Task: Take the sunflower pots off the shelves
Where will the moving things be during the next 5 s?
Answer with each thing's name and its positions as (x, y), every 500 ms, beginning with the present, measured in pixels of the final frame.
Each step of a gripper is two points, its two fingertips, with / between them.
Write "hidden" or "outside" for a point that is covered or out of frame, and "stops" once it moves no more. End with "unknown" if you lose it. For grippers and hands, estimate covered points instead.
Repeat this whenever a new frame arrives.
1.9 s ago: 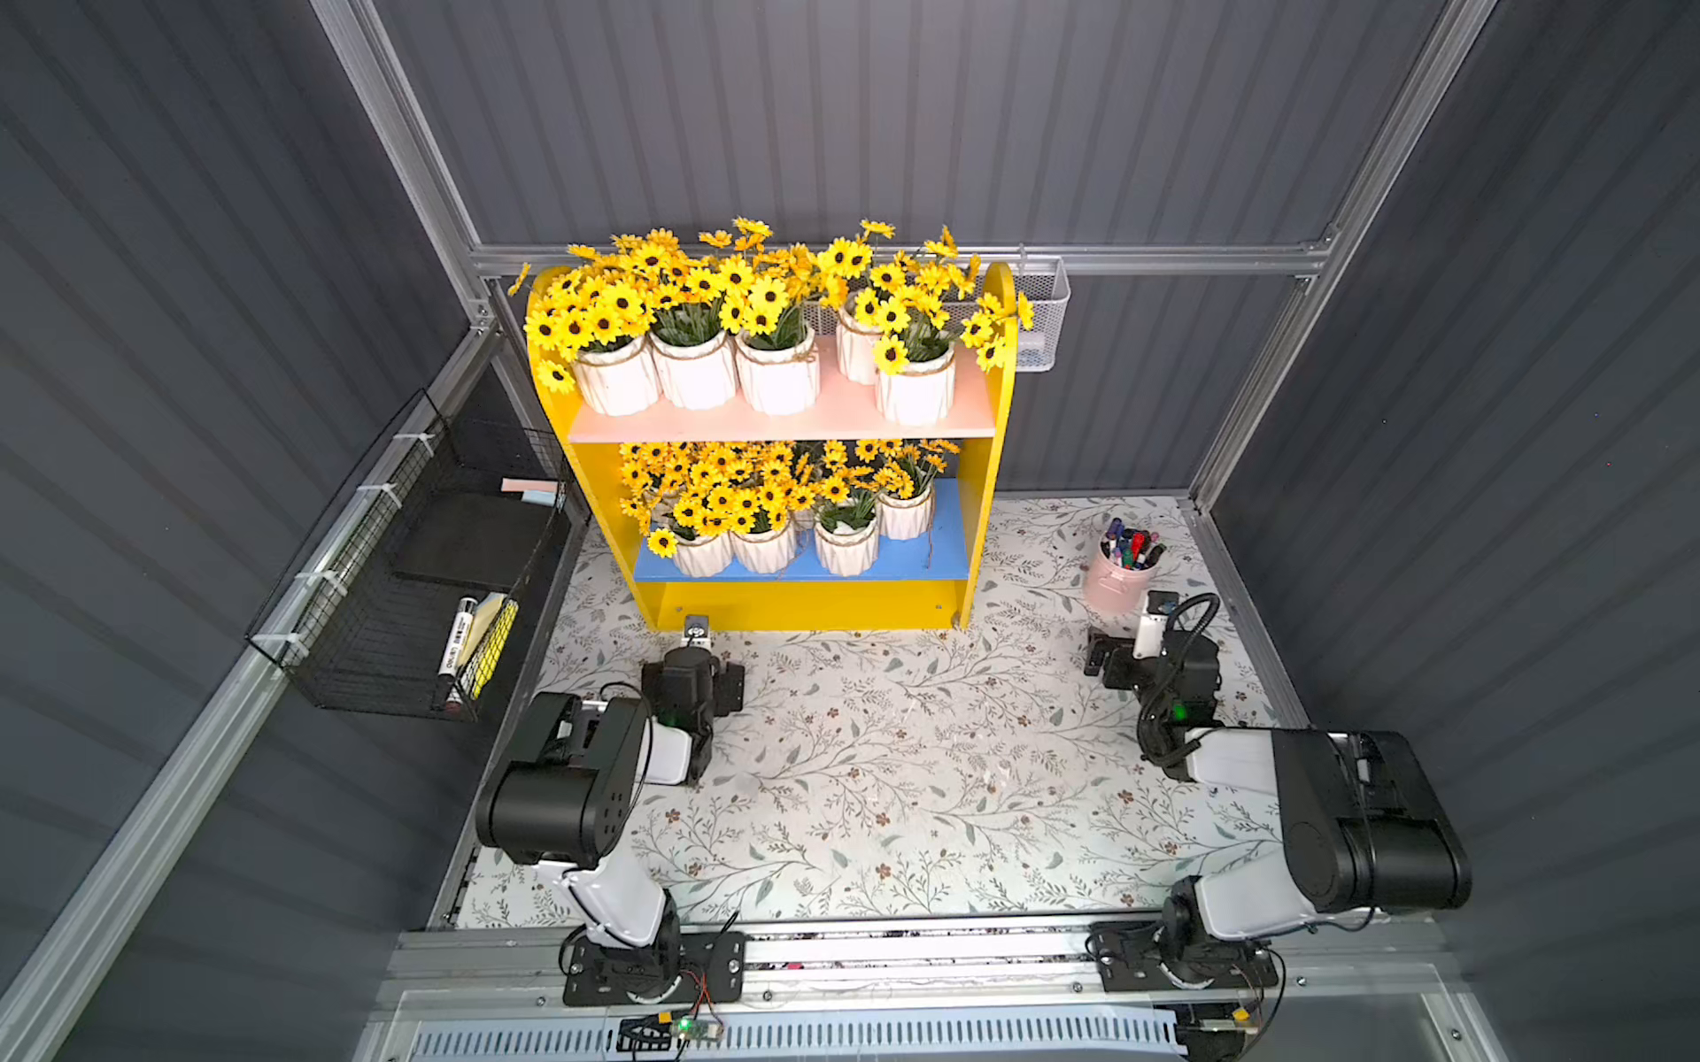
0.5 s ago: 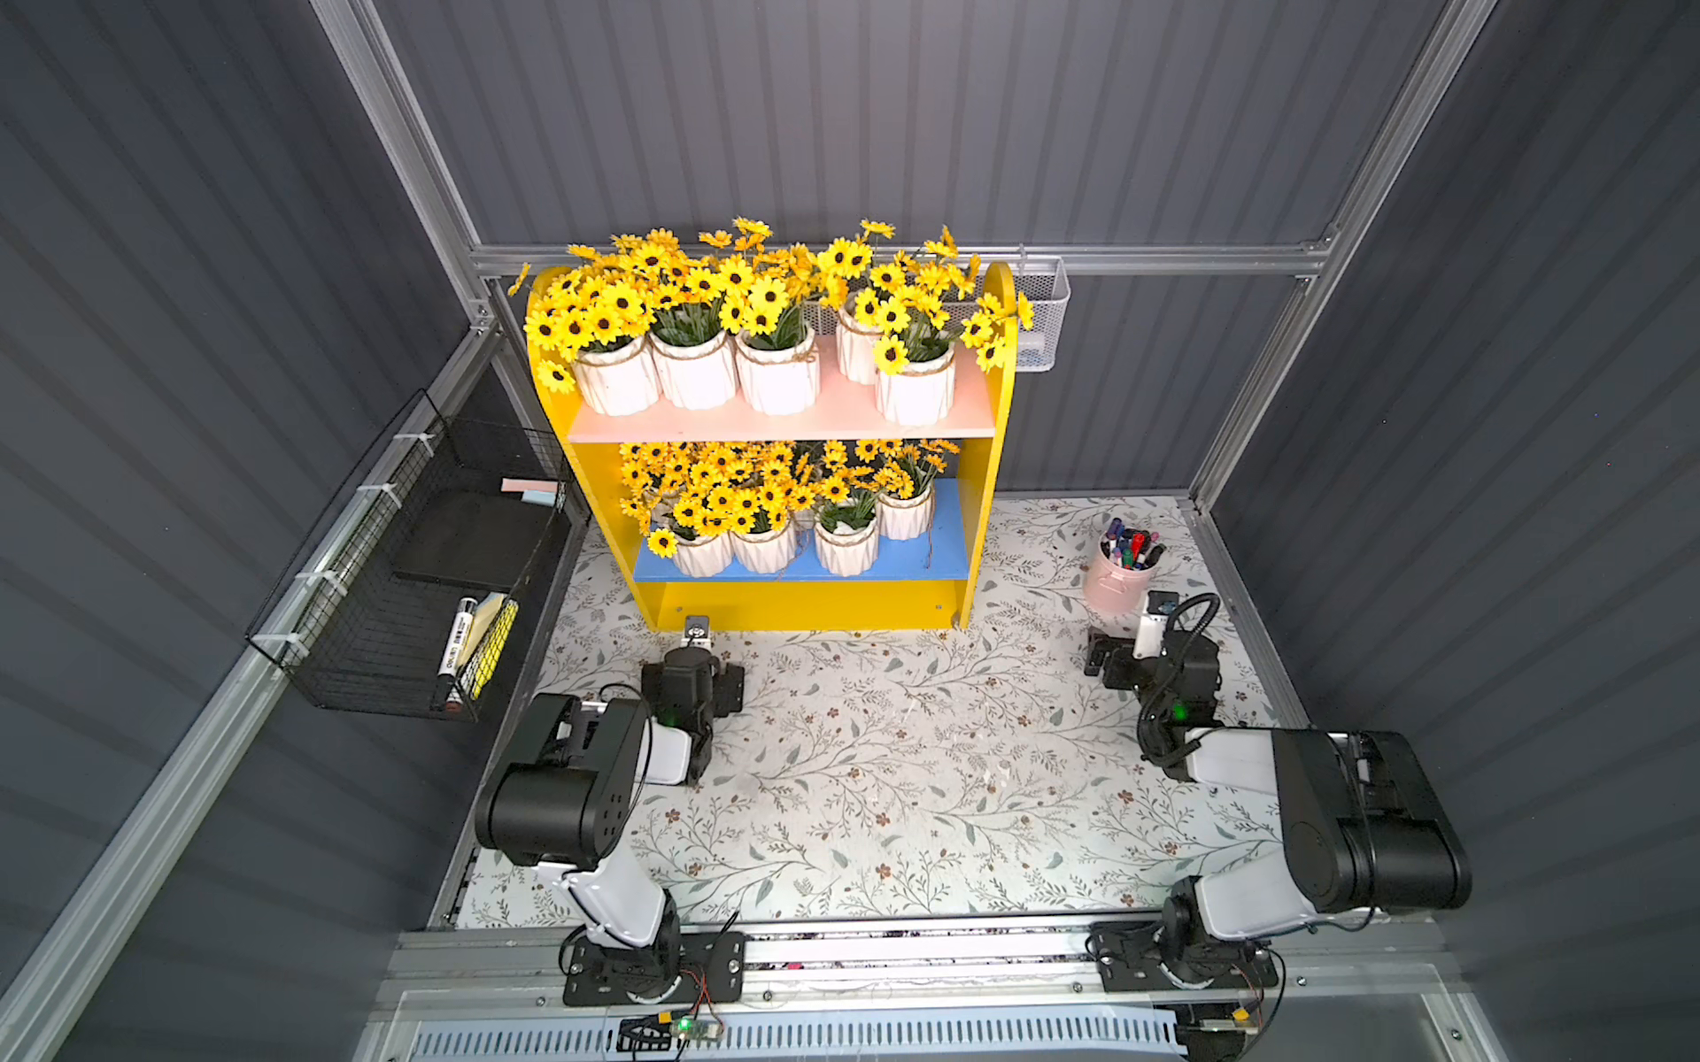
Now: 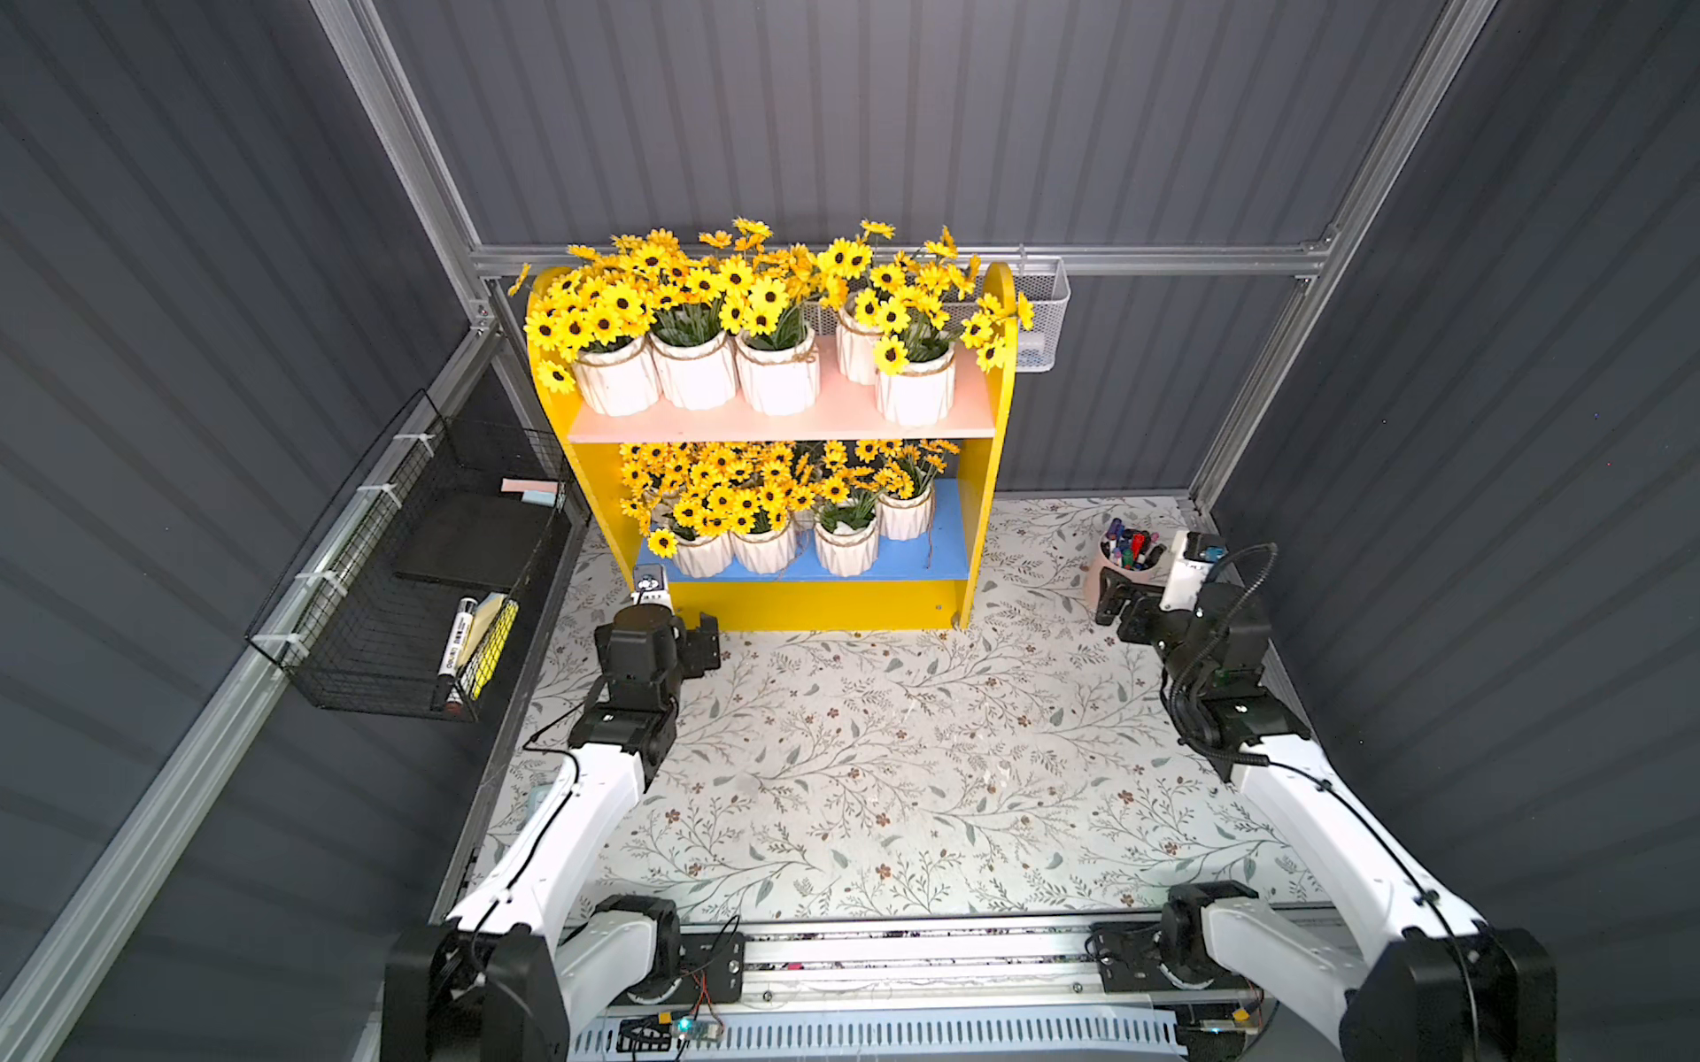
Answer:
yellow shelf unit: (786, 451) (786, 451) (786, 451) (786, 451) (788, 452) (794, 453) (813, 457) (856, 468) (895, 478) stops
white sunflower pot: (924, 353) (924, 353) (924, 353) (924, 353) (927, 354) (936, 355) (960, 359) (1010, 370) (1055, 380) stops
white sunflower pot: (869, 305) (869, 305) (869, 305) (869, 305) (871, 306) (878, 307) (901, 311) (946, 322) (988, 332) stops
robot's left gripper: (627, 615)/(699, 610) (607, 610)/(683, 591) (569, 548)/(637, 531) (591, 543)/(653, 531) (590, 542)/(655, 530) (593, 539)/(659, 527) (601, 540)/(667, 529) (613, 541)/(677, 531) (641, 537)/(701, 530) (654, 525)/(710, 519) (640, 523)/(707, 515)
robot's right gripper: (1105, 569)/(1172, 578) (1037, 551)/(1077, 557) (960, 503)/(1002, 496) (966, 485)/(992, 482) (969, 480)/(986, 479) (975, 479)/(991, 479) (1004, 484)/(1018, 483) (1050, 499)/(1063, 500) (1089, 514)/(1102, 516) (1091, 517)/(1103, 518) (1102, 504)/(1165, 510)

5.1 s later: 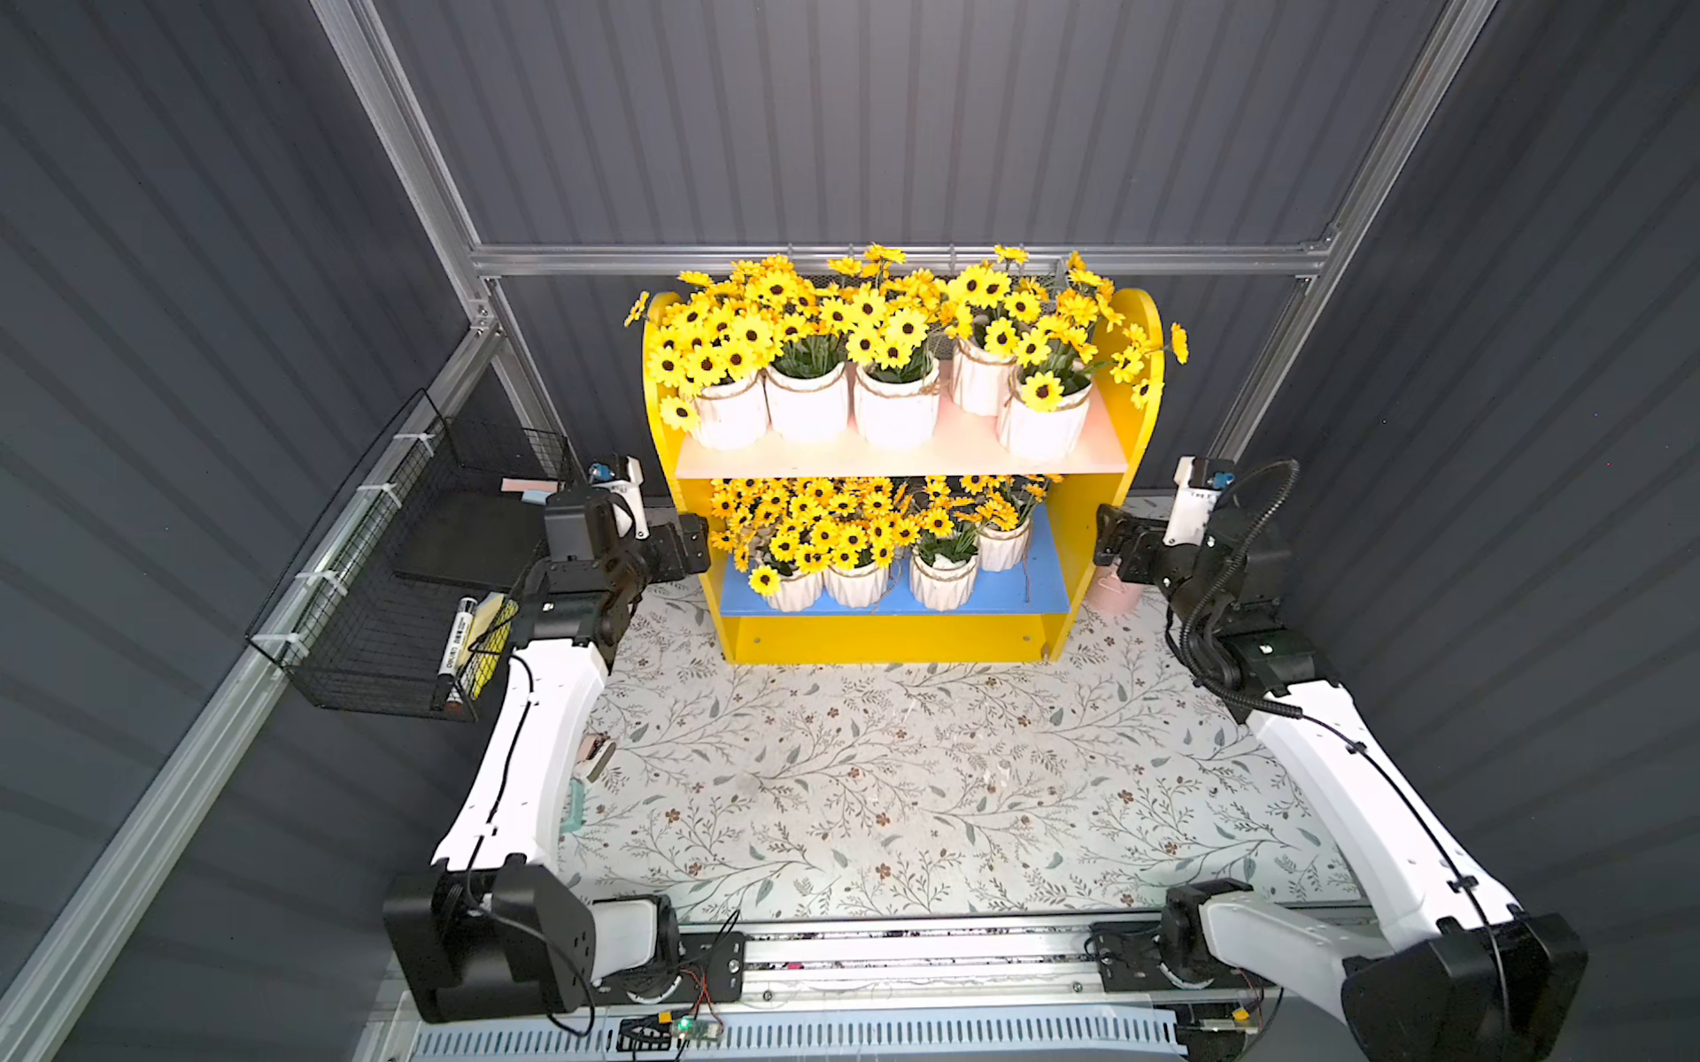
robot's left gripper: (633, 527)/(702, 519) (655, 585)/(723, 583) (729, 570)/(780, 586) (741, 577)/(789, 596) stops
robot's right gripper: (1100, 508)/(1171, 515) (1059, 558)/(1135, 544) (1034, 450)/(1121, 433) (1029, 400)/(1111, 388) (1033, 393)/(1113, 385) (1014, 400)/(1089, 391) (1005, 395)/(1079, 387) stops

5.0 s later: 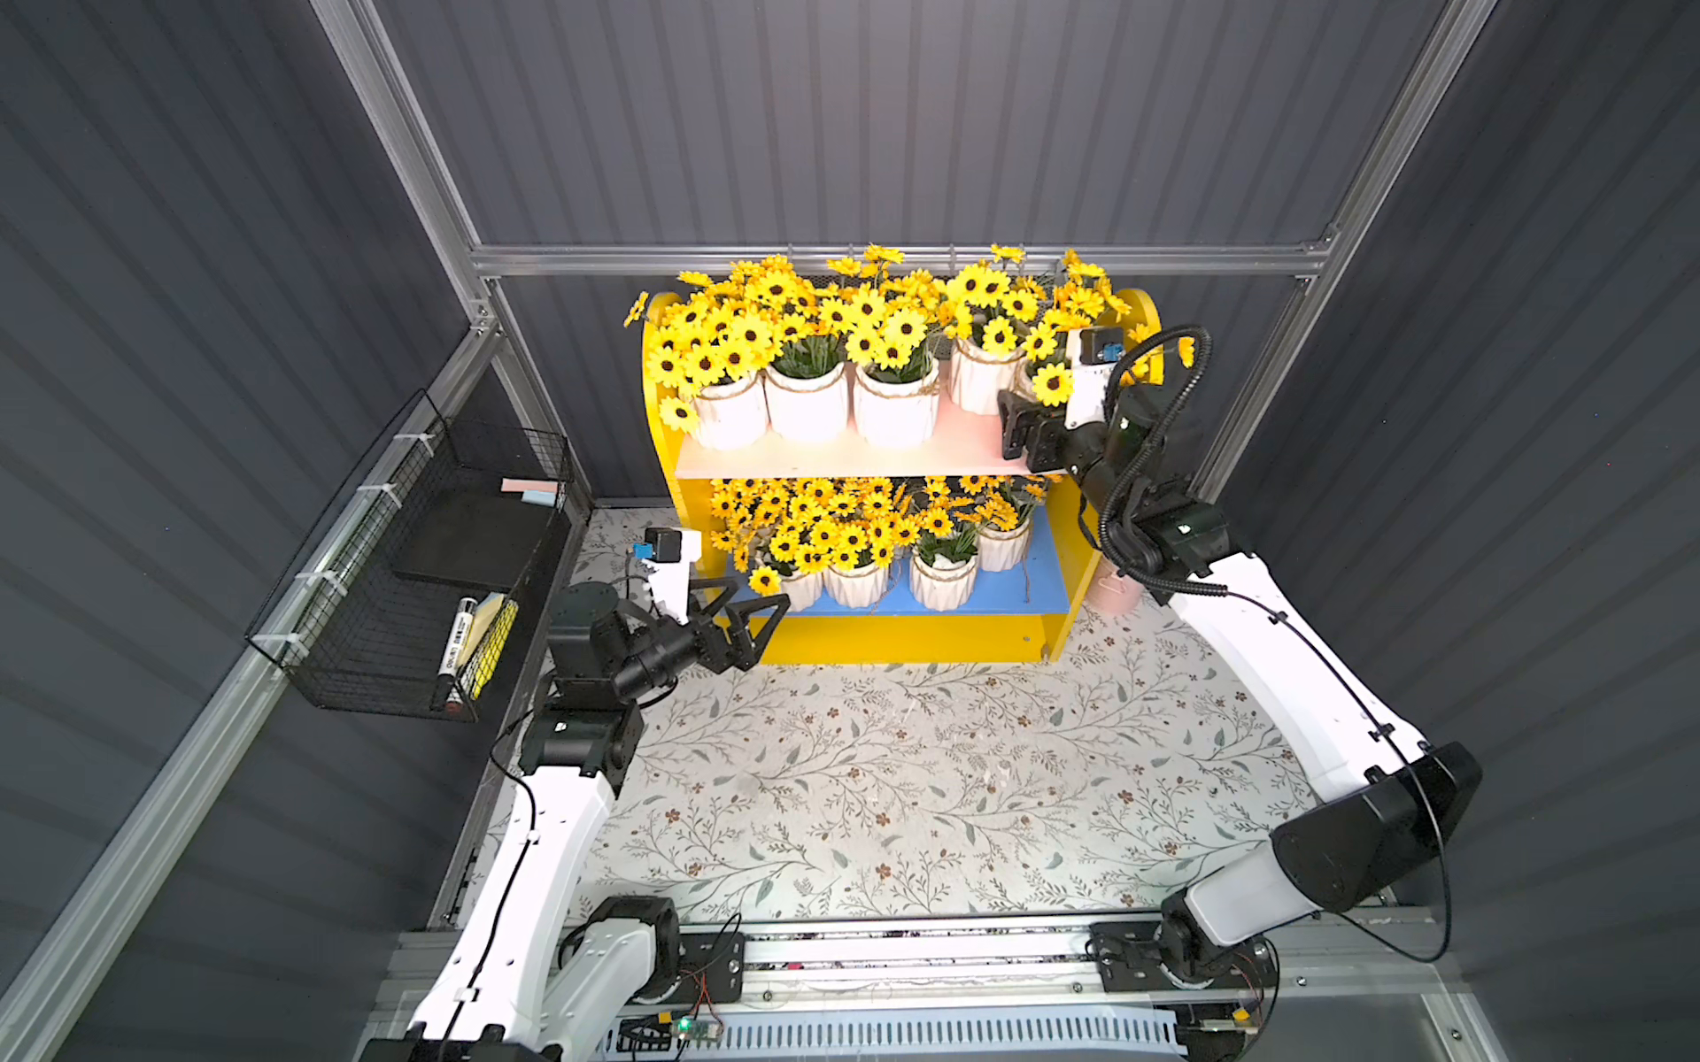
white sunflower pot: (1065, 374) (1068, 385) (1070, 393) (1070, 421) (1070, 448) (1045, 506) (930, 594) (845, 660) (818, 683) (800, 698) (781, 690)
robot's left gripper: (744, 579)/(791, 600) (744, 580)/(791, 600) (744, 581)/(792, 599) (745, 582)/(793, 600) (737, 580)/(787, 594) (711, 589)/(769, 597) (663, 632)/(730, 620) stops
robot's right gripper: (1001, 394)/(1072, 383) (1004, 404)/(1074, 390) (1003, 412)/(1074, 394) (1008, 409)/(1080, 389) (1000, 439)/(1074, 410) (970, 528)/(1036, 486) (872, 640)/(923, 587) (805, 702)/(845, 649) (776, 727)/(810, 673) (771, 737)/(804, 685) (748, 734)/(777, 683)

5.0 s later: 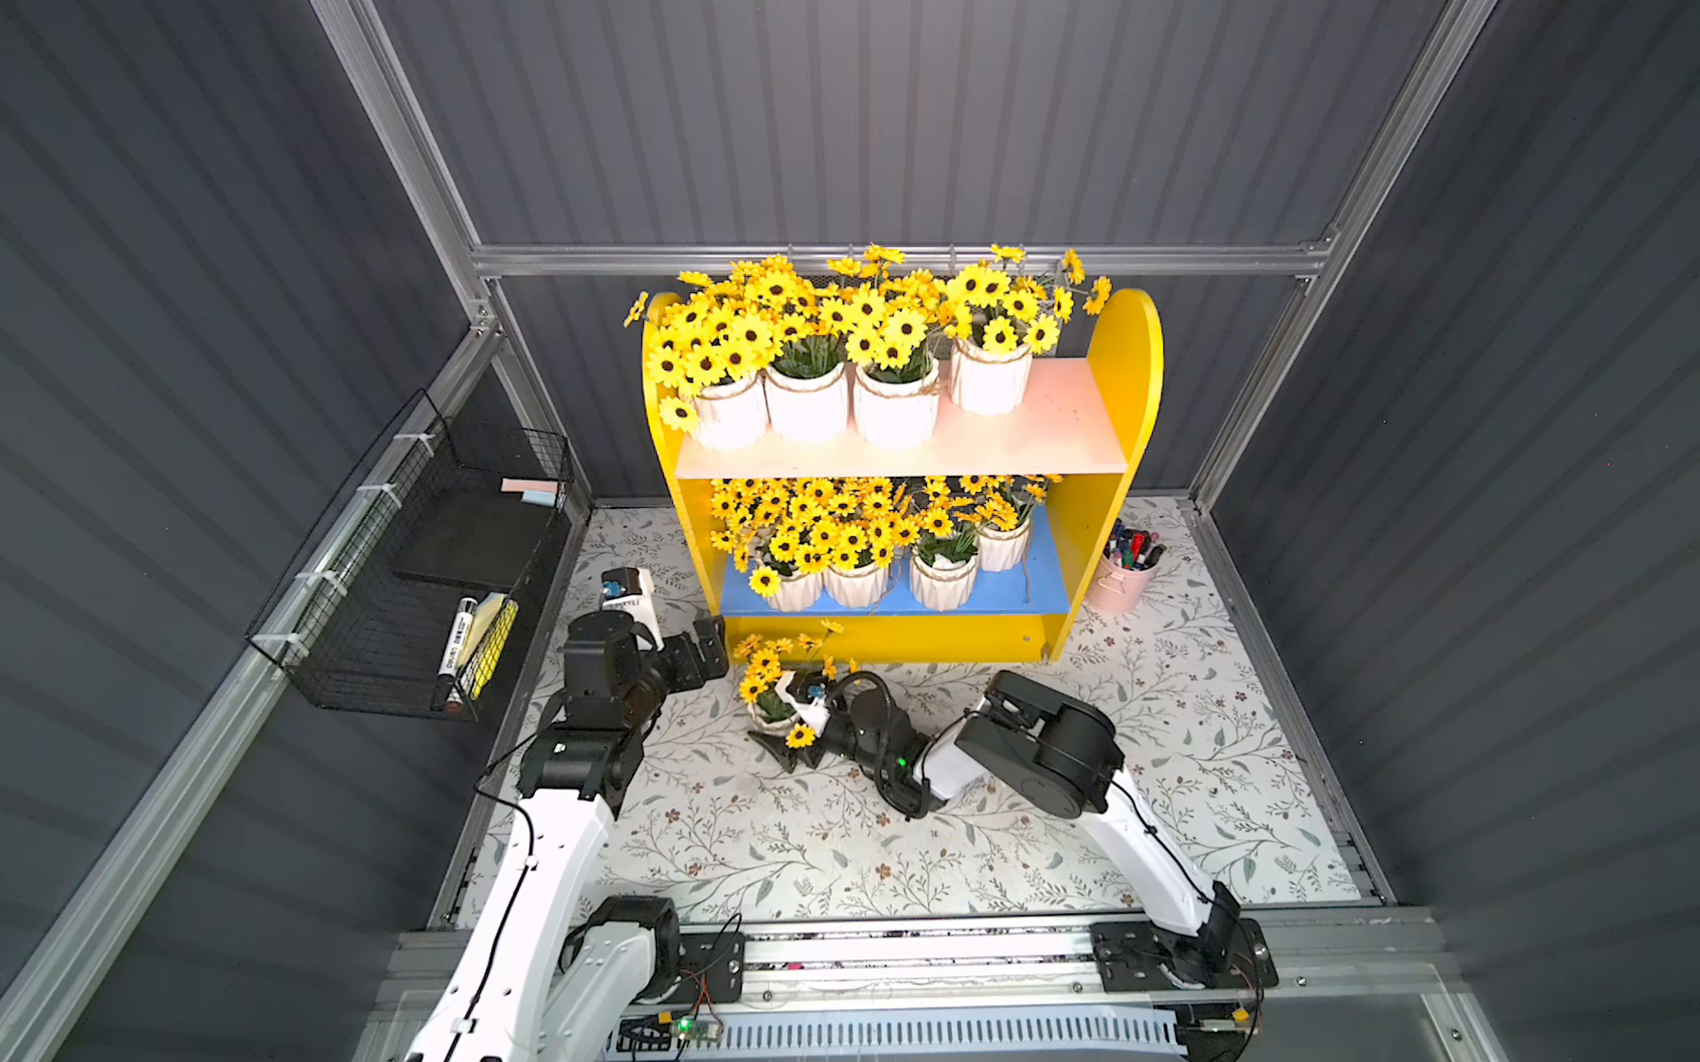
white sunflower pot: (781, 690) (768, 693) (784, 705) (796, 710) (807, 717) (810, 717) (810, 712) (811, 712) (815, 719) stops
robot's left gripper: (655, 629)/(723, 616) (654, 626)/(722, 614) (654, 625)/(722, 613) (657, 624)/(725, 614) (659, 624)/(726, 614) (659, 649)/(723, 631) (731, 735)/(792, 724) (745, 736)/(787, 725) (753, 722)/(786, 712) (750, 705)/(782, 695) (735, 702)/(792, 688)
robot's right gripper: (748, 734)/(777, 683) (737, 745)/(764, 691) (757, 755)/(783, 698) (784, 757)/(805, 699) (791, 768)/(807, 709) (786, 769)/(807, 707) (778, 757)/(803, 696) (776, 756)/(801, 697) (781, 761)/(806, 701) (798, 785)/(822, 724) (820, 787)/(845, 726)

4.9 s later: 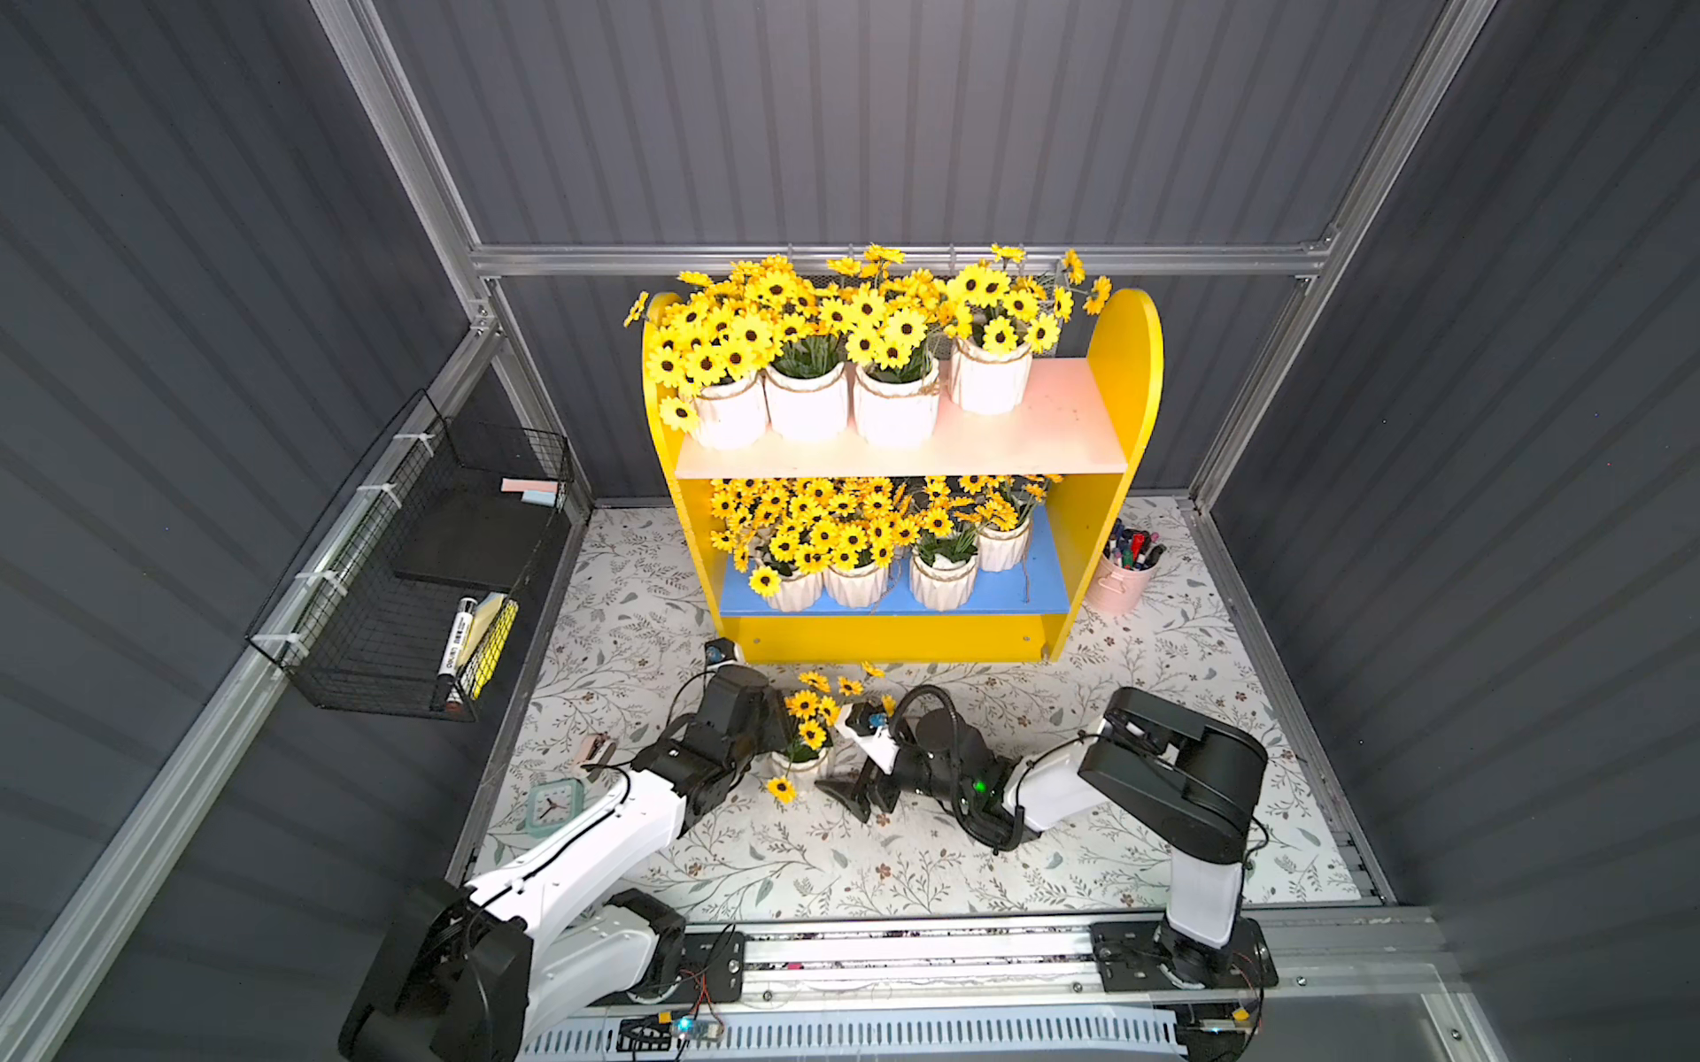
white sunflower pot: (813, 733) (798, 719) (782, 704) (770, 693) stops
robot's left gripper: (744, 704)/(784, 694) (714, 695)/(780, 679) (665, 662)/(741, 649) (670, 631)/(749, 627) (749, 555)/(823, 577) (811, 567)/(870, 604) (839, 592)/(889, 629) stops
robot's right gripper: (817, 785)/(843, 725) (820, 777)/(847, 729) (784, 731)/(816, 686) (824, 761)/(857, 708) (905, 677)/(955, 622) (999, 473)/(1082, 442) (987, 441)/(1063, 417) (985, 429)/(1058, 404) (973, 401)/(1043, 377) (963, 367)/(1032, 342) (953, 367)/(1018, 342)

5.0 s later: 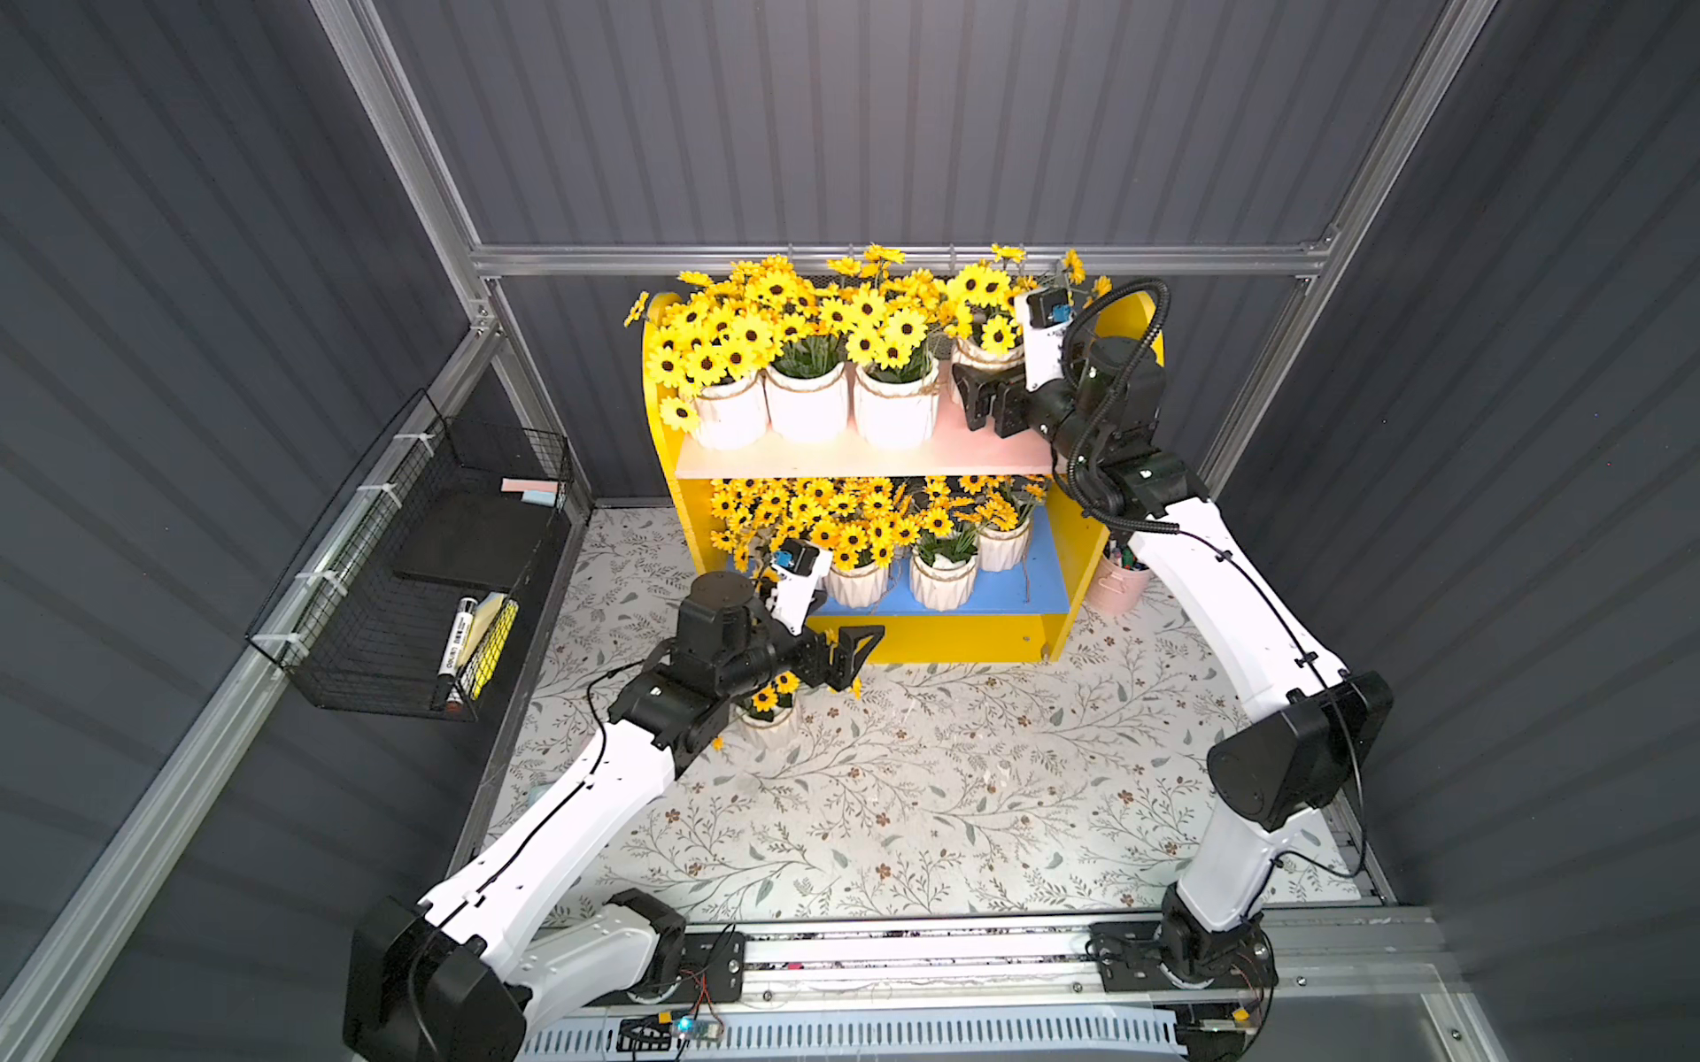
white sunflower pot: (999, 335) (996, 329) (996, 329) (1005, 338) (1014, 347) (1017, 349) (1019, 350) (1049, 357) (1072, 412) (968, 608) (885, 679)
robot's left gripper: (829, 592)/(881, 626) (829, 592)/(881, 626) (829, 592)/(881, 626) (829, 592)/(882, 627) (830, 593)/(882, 628) (831, 593)/(883, 628) (831, 594)/(883, 629) (830, 593)/(883, 628) (818, 587)/(874, 621) (713, 587)/(788, 597) (671, 588)/(748, 592)
robot's right gripper: (953, 367)/(1019, 342) (947, 359)/(1012, 334) (946, 360)/(1011, 334) (957, 369)/(1019, 343) (970, 384)/(1037, 356) (965, 364)/(1032, 338) (961, 372)/(1023, 348) (984, 378)/(1049, 351) (1013, 428)/(1082, 394) (912, 647)/(962, 583) (851, 718)/(891, 665)

